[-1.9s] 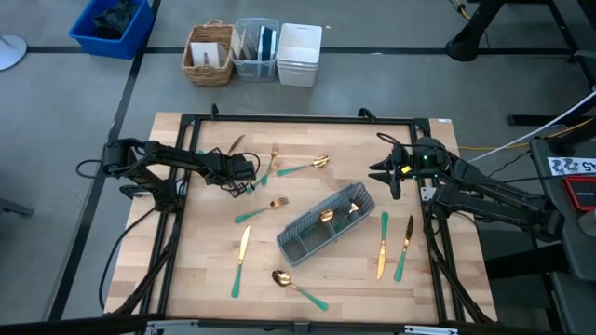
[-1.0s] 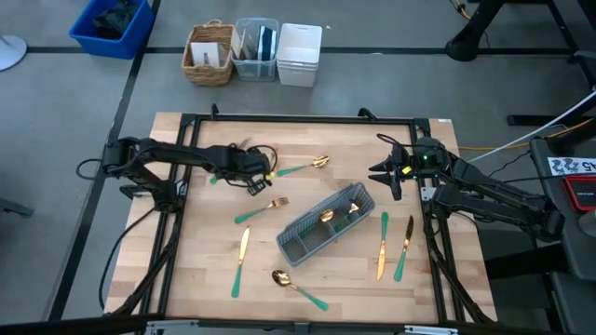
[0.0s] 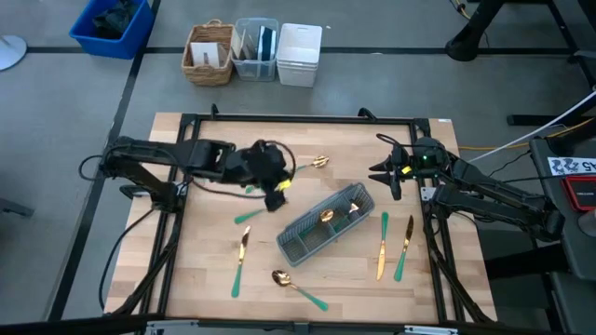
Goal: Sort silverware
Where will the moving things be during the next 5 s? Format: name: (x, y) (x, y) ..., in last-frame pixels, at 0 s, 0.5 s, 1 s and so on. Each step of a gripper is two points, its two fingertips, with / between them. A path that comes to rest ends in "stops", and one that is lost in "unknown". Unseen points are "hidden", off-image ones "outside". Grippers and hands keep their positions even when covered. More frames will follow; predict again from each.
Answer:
clear plastic bin: hidden hidden hidden hidden hidden hidden hidden (153, 33) (163, 45) stops
robot's left gripper: (291, 176)/(291, 176) (300, 216)/(300, 216) (318, 240)/(318, 240) (318, 231)/(318, 231) (318, 231)/(320, 235) (311, 237)/(312, 245) (279, 266)/(282, 273) (267, 264)/(272, 269) (270, 270)/(275, 274) stops

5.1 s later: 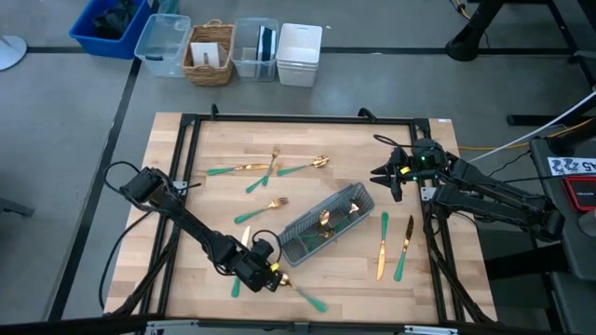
gold spoon with green handle: (300, 290) (309, 295) (318, 300) (326, 296) (323, 265) (310, 233) (305, 228) (304, 228) (305, 232) stops
robot's left gripper: (273, 273)/(276, 275) (279, 279)/(279, 279) (291, 278)/(291, 278) (305, 277)/(305, 277) (291, 239)/(291, 239) (279, 200)/(279, 200) (278, 202)/(278, 202) (293, 216)/(293, 217) (293, 215)/(293, 222) (276, 209)/(276, 216) (270, 188)/(271, 195)
robot's right gripper: (370, 179)/(371, 173) (370, 180)/(371, 173) (370, 180)/(371, 173) (370, 179)/(371, 173) (375, 175)/(375, 169) (390, 168)/(390, 164) (392, 166)/(391, 163) (392, 161)/(391, 159) (394, 160)/(393, 157) (405, 173)/(405, 171) (398, 174)/(398, 171)

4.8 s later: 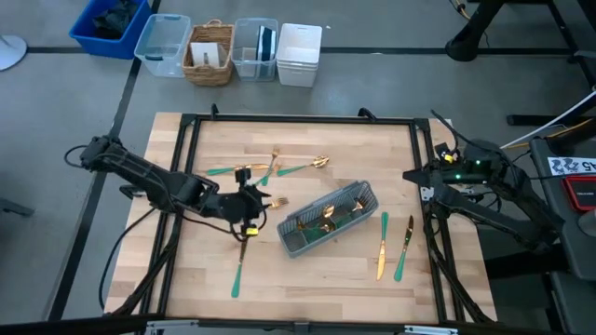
robot's left gripper: (271, 195)/(272, 202) (264, 179)/(266, 185) (262, 174)/(264, 181) (262, 175)/(264, 181) (262, 175)/(264, 181) (260, 175)/(262, 181) (260, 175)/(262, 181) (261, 175)/(262, 181) (260, 175)/(262, 181) (254, 189)/(255, 195) (256, 204)/(258, 210)
robot's right gripper: (402, 176)/(402, 174) (394, 174)/(393, 171) (387, 167)/(386, 161) (378, 201)/(373, 195) (375, 236)/(376, 232) (378, 254)/(384, 251) (382, 245)/(389, 242) (382, 242)/(389, 239) stops

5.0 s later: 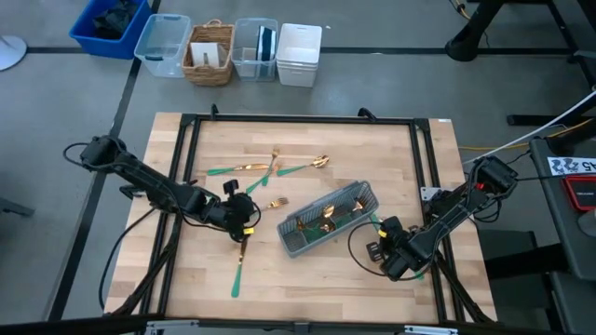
gold knife with green handle: (388, 246) (394, 252) (403, 260) (413, 258) (413, 253) (411, 247) (408, 239) (404, 228) (402, 225) (401, 223) (399, 219)
robot's left gripper: (256, 204)/(258, 210) (262, 216)/(262, 222) stops
robot's right gripper: (383, 241)/(385, 240) (387, 246)/(389, 245) (397, 254)/(399, 253) (409, 251)/(410, 249) (399, 244)/(400, 242) (398, 243)/(399, 241) (400, 236)/(401, 234) (393, 223)/(394, 221) stops

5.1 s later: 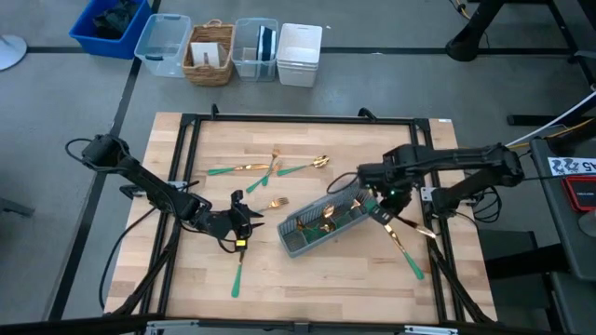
gold knife with green handle: (399, 219) (390, 215) (382, 210) (372, 205) (362, 203) (357, 203) (355, 204) stops
robot's right gripper: (392, 216)/(393, 215) (388, 214)/(390, 213) (380, 211)/(382, 210) (369, 205)/(371, 205) (362, 204)/(365, 203) (362, 203)/(365, 202) (365, 204)/(368, 203) (383, 192)/(386, 191) (396, 208)/(399, 206) (398, 237)/(401, 236) (396, 249)/(399, 247)

